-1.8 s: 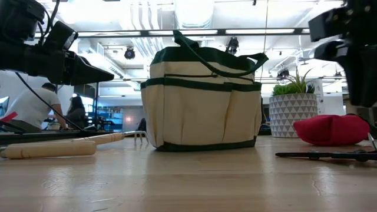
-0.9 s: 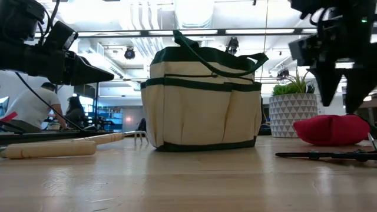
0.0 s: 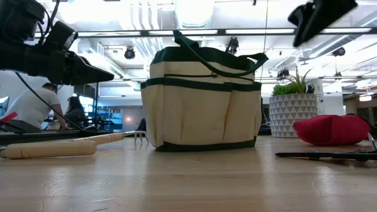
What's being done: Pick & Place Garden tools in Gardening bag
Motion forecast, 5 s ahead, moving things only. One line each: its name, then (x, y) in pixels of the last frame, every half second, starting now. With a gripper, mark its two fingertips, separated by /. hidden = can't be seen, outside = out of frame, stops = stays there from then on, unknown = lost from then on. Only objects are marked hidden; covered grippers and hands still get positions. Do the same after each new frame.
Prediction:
robot's left gripper: (114, 78)/(114, 79) (114, 78)/(114, 79) (115, 76)/(115, 71) (124, 55)/(122, 46) (104, 23)/(100, 7) outside outside outside outside outside outside
robot's right gripper: (303, 41)/(296, 45) (303, 10)/(303, 10) outside outside outside stops

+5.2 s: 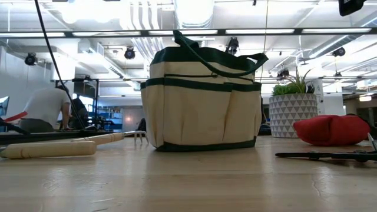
green spray bottle: hidden hidden hidden hidden hidden hidden (14, 39) (84, 24) (108, 16) (132, 9) (150, 6)

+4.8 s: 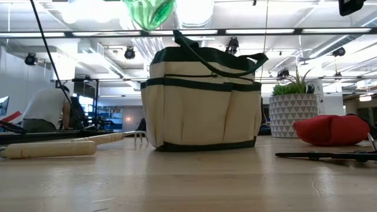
cream and green canvas gardening bag: (203, 96) (203, 96) (203, 96) (203, 96) (200, 96) (196, 96) (192, 96) (190, 96) (188, 96) (184, 96) (184, 96)
green spray bottle: (146, 5) (157, 7) (172, 8) (179, 13) (176, 24) (171, 37) (167, 49) (166, 55) (166, 61) (163, 62) (162, 62)
robot's left gripper: outside outside outside outside (139, 13)/(138, 9) (133, 29)/(132, 26) (133, 38)/(132, 35) (134, 47)/(133, 45) (135, 58)/(134, 55) (131, 60)/(129, 57) (129, 61)/(124, 52)

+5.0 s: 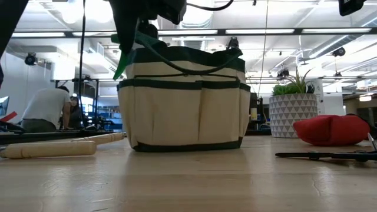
robot's left gripper: (129, 61)/(124, 52) (129, 57)/(124, 47) (139, 42)/(136, 30) outside outside (132, 17)/(131, 9) (123, 37)/(123, 30) (120, 50)/(120, 43) (116, 72)/(116, 66) (110, 90)/(110, 85) (108, 93)/(109, 89)

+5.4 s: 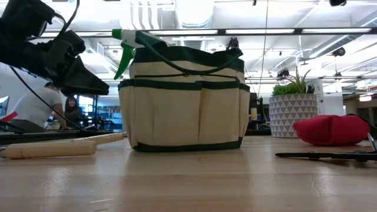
red and black gardening gloves: (333, 130) (333, 130) (333, 130) (333, 130) (333, 130) (333, 130) (333, 129) (334, 129) (334, 129) (333, 129) (315, 112)
robot's left gripper: (108, 93)/(109, 89) (100, 91)/(106, 91) stops
robot's right gripper: outside (309, 24)/(309, 24) (342, 55)/(342, 57) (348, 75)/(353, 81) (349, 89)/(353, 92) (352, 100)/(355, 101) (355, 109)/(359, 111) (352, 123)/(356, 124) (333, 122)/(337, 124) (339, 128)/(339, 128) (314, 96)/(314, 96)

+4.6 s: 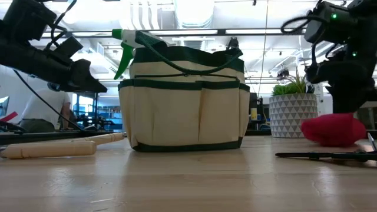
red and black gardening gloves: (333, 129) (310, 108) (294, 87) (288, 77) (273, 48) (252, 25) (232, 26) (217, 22) (209, 18) (206, 38) (209, 53)
robot's right gripper: (337, 125)/(337, 125) (309, 89)/(309, 89) (293, 63)/(293, 63) (289, 55)/(289, 55) (283, 28)/(283, 28) (256, 3)/(256, 3) (235, 5)/(235, 5) outside outside (209, 18)/(209, 18) (212, 36)/(212, 36)

